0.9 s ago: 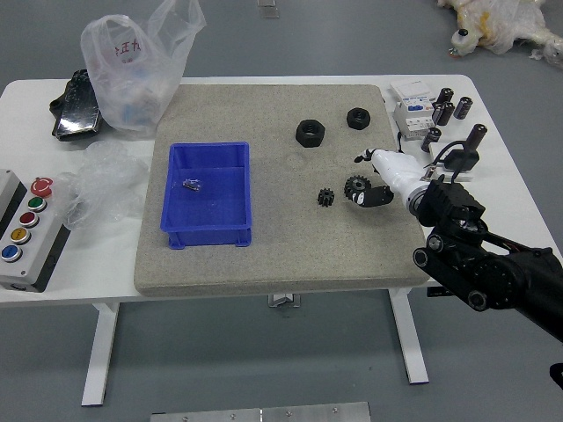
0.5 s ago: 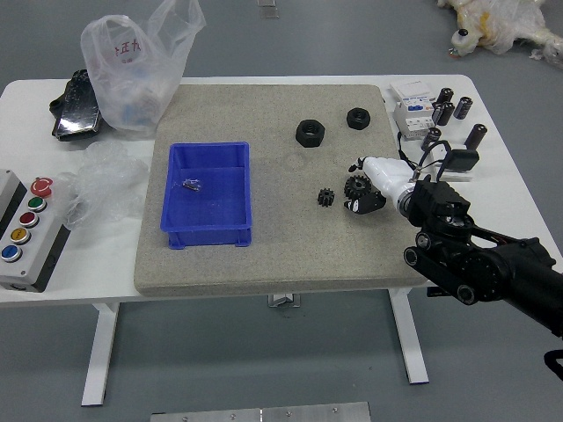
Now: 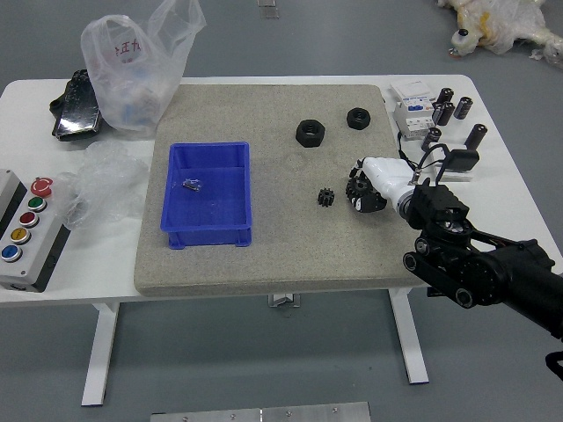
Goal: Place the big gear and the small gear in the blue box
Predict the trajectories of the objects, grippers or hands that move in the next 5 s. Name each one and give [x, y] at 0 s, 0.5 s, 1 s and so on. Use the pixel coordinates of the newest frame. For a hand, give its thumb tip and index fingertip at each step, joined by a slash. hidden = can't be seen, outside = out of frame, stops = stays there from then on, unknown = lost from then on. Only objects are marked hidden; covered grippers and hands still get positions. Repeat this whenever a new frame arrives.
big black gear: [358, 187] [311, 157] [247, 188] [209, 207] [209, 209] [197, 210] [183, 207] stops
small black gear: [325, 197] [325, 197] [325, 197] [325, 197] [325, 197] hidden [325, 197] [325, 197] [326, 200] [314, 193] [216, 200]
white and black robot hand: [354, 199]/[351, 175] [306, 170]/[304, 141] [245, 203]/[236, 171] [208, 223]/[196, 190] [210, 222]/[198, 186] [227, 201]/[218, 160] [292, 181]/[291, 145] [320, 206]/[319, 174] [322, 210]/[321, 190] [311, 200]/[309, 183] [216, 212]/[208, 188]

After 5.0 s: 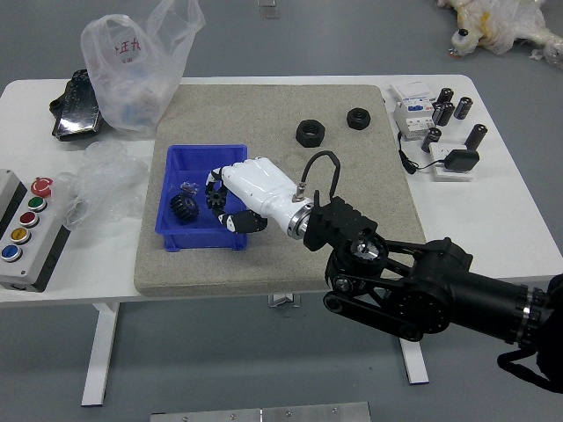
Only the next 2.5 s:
small black gear: [216, 200] [191, 228] hidden hidden hidden hidden
white and black robot hand: [216, 212]/[208, 188] [204, 212]/[193, 178] [251, 177]/[249, 140] [361, 145]/[363, 117] [411, 153]/[411, 115] [441, 157]/[439, 114]

